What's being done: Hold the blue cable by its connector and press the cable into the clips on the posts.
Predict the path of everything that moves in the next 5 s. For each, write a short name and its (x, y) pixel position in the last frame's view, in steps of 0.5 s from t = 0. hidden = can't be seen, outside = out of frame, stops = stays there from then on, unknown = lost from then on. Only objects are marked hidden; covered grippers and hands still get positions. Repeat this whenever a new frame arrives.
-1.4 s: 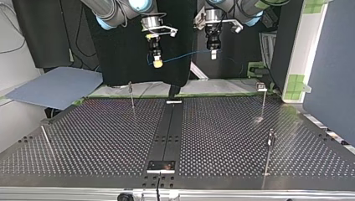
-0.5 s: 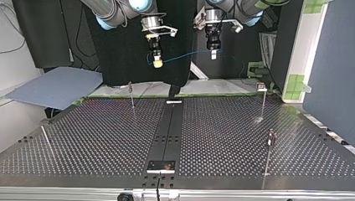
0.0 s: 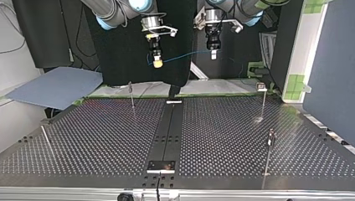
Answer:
blue cable: (199, 52) (199, 52) (199, 52) (199, 52) (199, 52) (199, 52) (199, 52) (199, 55) (199, 64) (200, 63) (203, 60)
robot's left gripper: (214, 58) (214, 58) (214, 58) (214, 58) (214, 58) (214, 58) (214, 58) (214, 63) (212, 72) (216, 74) (223, 74)

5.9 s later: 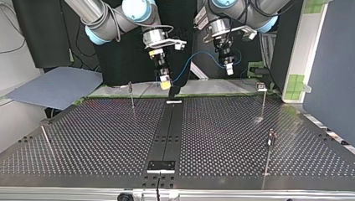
blue cable: (209, 54) (209, 60) (210, 61) (215, 67) (223, 78) (235, 91) (240, 104) (243, 114) (243, 118) (241, 120) (238, 123)
robot's left gripper: (230, 73) (234, 75) (237, 78) (247, 84) (264, 96) (282, 106) (292, 121) (305, 135) (305, 138) (305, 138) (305, 141)
robot's right gripper: (167, 85) (164, 92) (161, 95) (168, 100) (171, 108) (176, 111) (179, 115) (188, 120) (181, 123) (176, 124) (168, 126)

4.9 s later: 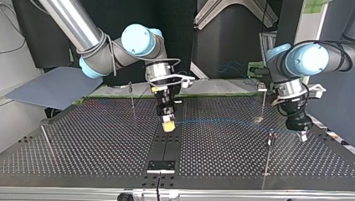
blue cable: (239, 122) (237, 125) (235, 126) (234, 126) (234, 125) (234, 122) (234, 122) (234, 122) (233, 124) (230, 122) (226, 115)
robot's left gripper: (304, 140) (309, 142) (307, 146) (311, 154) (307, 158) (306, 161) (309, 160) (302, 156) (305, 140) (290, 130) (269, 122)
robot's right gripper: (171, 125) (160, 129) (158, 130) (151, 134) (151, 140) (152, 143) (154, 142) (154, 142) (157, 141) (163, 138) (167, 136)

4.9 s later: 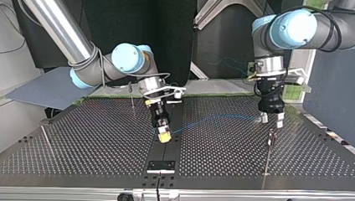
blue cable: (226, 115) (224, 113) (216, 103) (210, 100) (205, 97) (202, 98) (197, 98) (187, 93) stops
robot's left gripper: (272, 123) (263, 113) (249, 100) (236, 91) (227, 92) (221, 91) (207, 87) (224, 94) (260, 107) (299, 115) (304, 120)

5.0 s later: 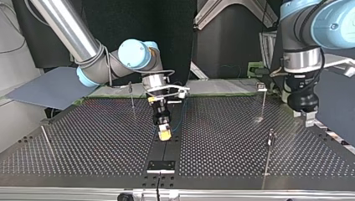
robot's left gripper: (304, 120) (287, 121) (279, 124) (281, 125) stops
robot's right gripper: (166, 134) (167, 134) (167, 134) (167, 133) (167, 134) (167, 133) (167, 133) (169, 132) (171, 132) (174, 130) (177, 130)

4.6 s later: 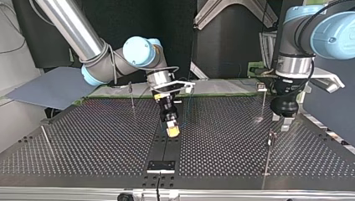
robot's left gripper: (281, 124) (283, 124) (279, 119) (266, 106) (258, 102) (245, 100) (237, 98) (232, 96) (225, 94) (220, 95) (215, 99)

